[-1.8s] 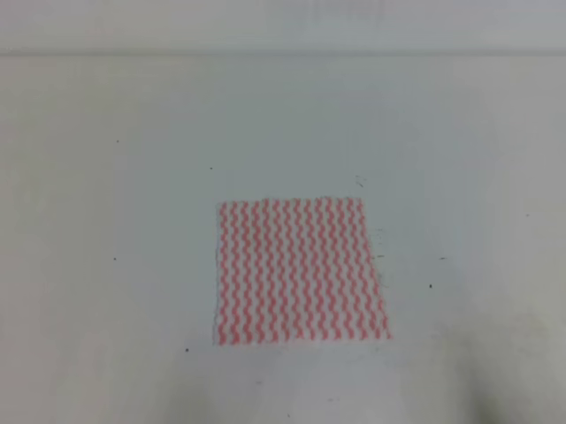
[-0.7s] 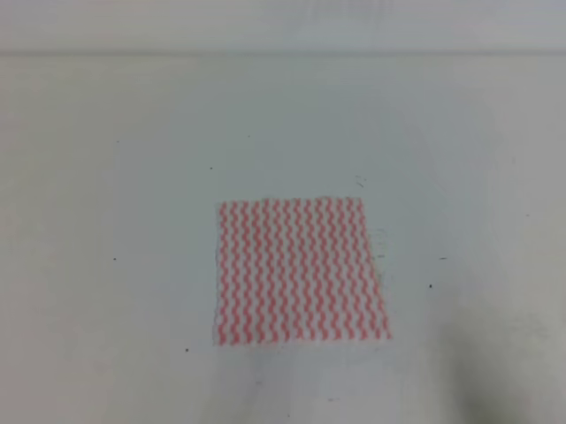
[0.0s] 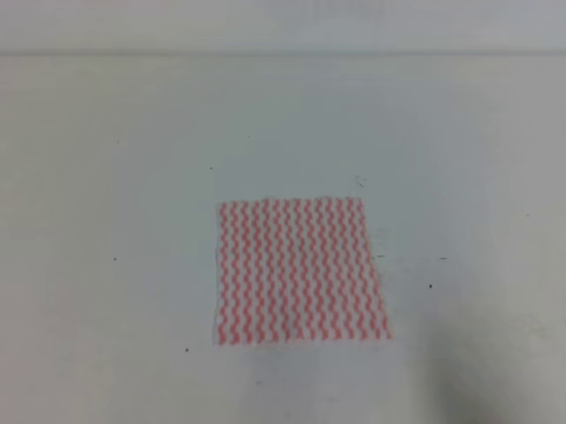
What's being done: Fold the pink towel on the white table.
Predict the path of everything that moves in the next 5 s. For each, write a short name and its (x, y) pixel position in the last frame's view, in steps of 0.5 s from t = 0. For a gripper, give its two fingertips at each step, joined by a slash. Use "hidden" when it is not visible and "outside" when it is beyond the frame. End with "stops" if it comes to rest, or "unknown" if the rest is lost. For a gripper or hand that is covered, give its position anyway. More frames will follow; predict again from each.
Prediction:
left gripper: outside (53, 272)/(56, 327) (129, 268)/(129, 315) (234, 267)/(230, 302) (250, 285)/(250, 313) (263, 300)/(265, 323) (261, 306)/(264, 329) (258, 312)/(261, 334) (252, 325)/(257, 345) (254, 324)/(259, 344) (256, 327)/(261, 346)
right gripper: outside (550, 293)/(547, 309) (483, 286)/(481, 302) (393, 276)/(393, 294) (392, 276)/(391, 301) (389, 277)/(389, 309) (382, 285)/(384, 321) (381, 286)/(382, 323) (380, 285)/(380, 324) (372, 277)/(373, 315) (366, 283)/(369, 322)

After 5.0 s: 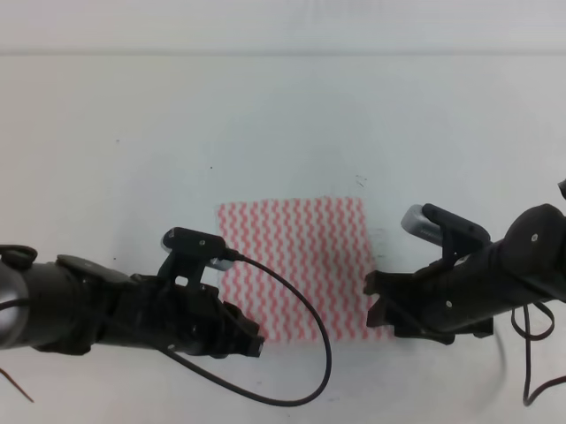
pink zigzag towel: (298, 272) (298, 272) (298, 272) (298, 272) (299, 273) (298, 273) (293, 264) (288, 255) stops
left gripper: (256, 327)/(261, 346) (256, 327)/(261, 346) (256, 327)/(261, 346) (257, 328)/(261, 347) (257, 329)/(261, 349) (257, 315)/(257, 341) (251, 309)/(261, 341) (242, 302)/(262, 341) (236, 300)/(256, 336) (235, 307)/(250, 341) (233, 314)/(246, 344)
right gripper: (366, 283)/(369, 322) (364, 286)/(365, 328) (356, 283)/(356, 326) (356, 287)/(362, 330) (358, 292)/(368, 334) (364, 307)/(368, 327) (358, 284)/(359, 296) (352, 256)/(352, 266) stops

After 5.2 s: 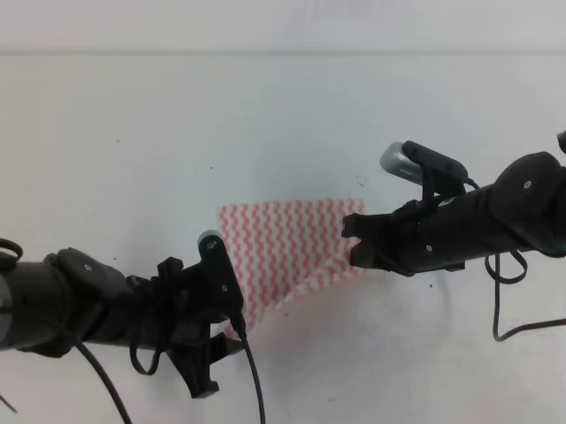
pink zigzag towel: (288, 255) (288, 254) (289, 251) (291, 246) (292, 244) (293, 242) (295, 240) (296, 237) stops
left gripper: (233, 316)/(244, 344) (237, 323)/(241, 333) (228, 304)/(230, 311) (229, 269)/(231, 276) (230, 255)/(231, 262) (230, 242)/(231, 249) (231, 231)/(232, 238) (233, 229)/(233, 236) (233, 221)/(233, 228) (230, 226)/(230, 233) (231, 227)/(231, 233)
right gripper: (351, 254)/(351, 263) (351, 254)/(351, 263) (350, 256)/(350, 266) (351, 253)/(351, 263) (347, 245)/(347, 254) (343, 236)/(343, 245) (340, 228)/(339, 237) (346, 221)/(345, 230) (352, 218)/(351, 226) (345, 219)/(344, 228) (346, 218)/(346, 226)

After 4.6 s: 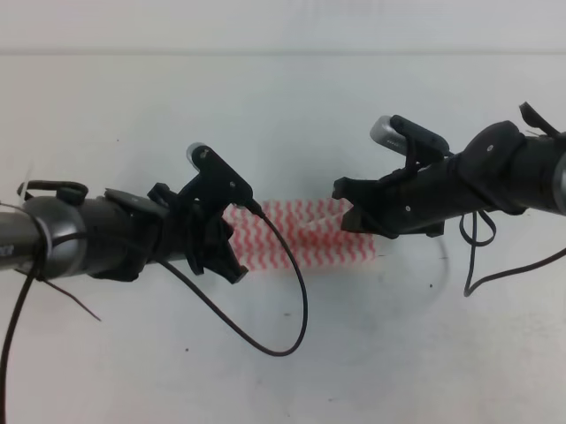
left gripper: (230, 228)/(230, 235) (231, 226)/(231, 233) (232, 225)/(232, 231) (233, 227)/(233, 233) (233, 227)/(233, 233) (233, 227)/(233, 233) (229, 225)/(229, 231) (225, 223)/(225, 230) (225, 223)/(225, 229) (225, 221)/(225, 227) (225, 218)/(225, 224)
right gripper: (343, 220)/(342, 229) (348, 217)/(347, 226) (352, 214)/(351, 222) (354, 212)/(353, 221) (354, 212)/(353, 221) (354, 212)/(353, 221) (353, 213)/(352, 221) (351, 212)/(350, 221) (349, 210)/(348, 219) stops

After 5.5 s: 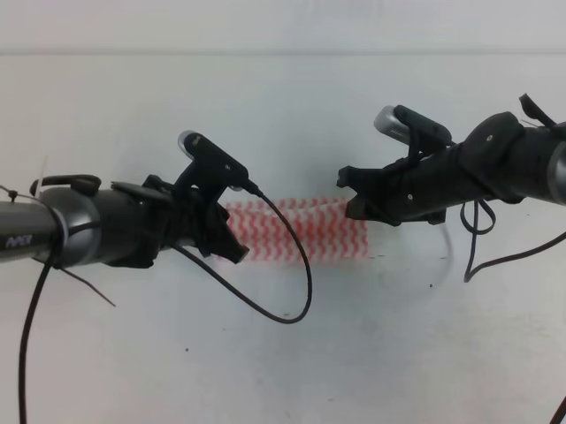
left gripper: (226, 213)/(226, 220) (230, 214)/(230, 221) (225, 212)/(225, 219) (230, 213)/(230, 220) (234, 211)/(234, 218) (235, 204)/(238, 216) (236, 182)/(249, 215) (230, 164)/(246, 198) (242, 165)/(261, 197) (248, 192)/(265, 223) (256, 191)/(271, 219)

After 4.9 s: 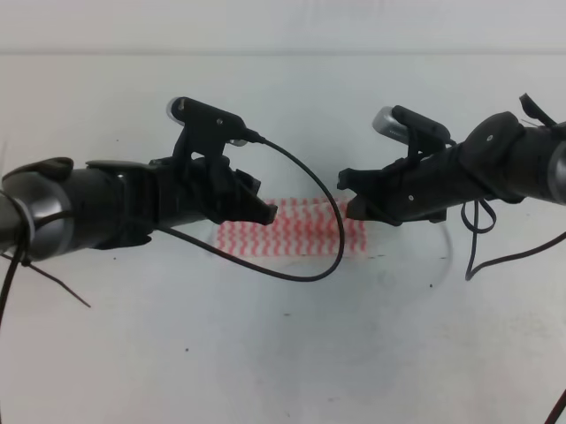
left gripper: (258, 185)/(273, 213) (249, 216)/(264, 244) (251, 234)/(265, 262) (252, 242)/(266, 269) (252, 242)/(266, 269) (252, 242)/(266, 269) (256, 224)/(268, 254) (240, 166)/(259, 199) (246, 186)/(266, 216) (249, 214)/(268, 243) (249, 219)/(268, 247)
right gripper: (347, 208)/(346, 217) (347, 208)/(346, 217) (347, 208)/(346, 217) (348, 207)/(347, 216) (347, 202)/(347, 212) (346, 189)/(346, 202) (337, 161)/(337, 185) (329, 160)/(330, 194) (330, 180)/(338, 218) (321, 207)/(333, 247) (320, 205)/(332, 243)

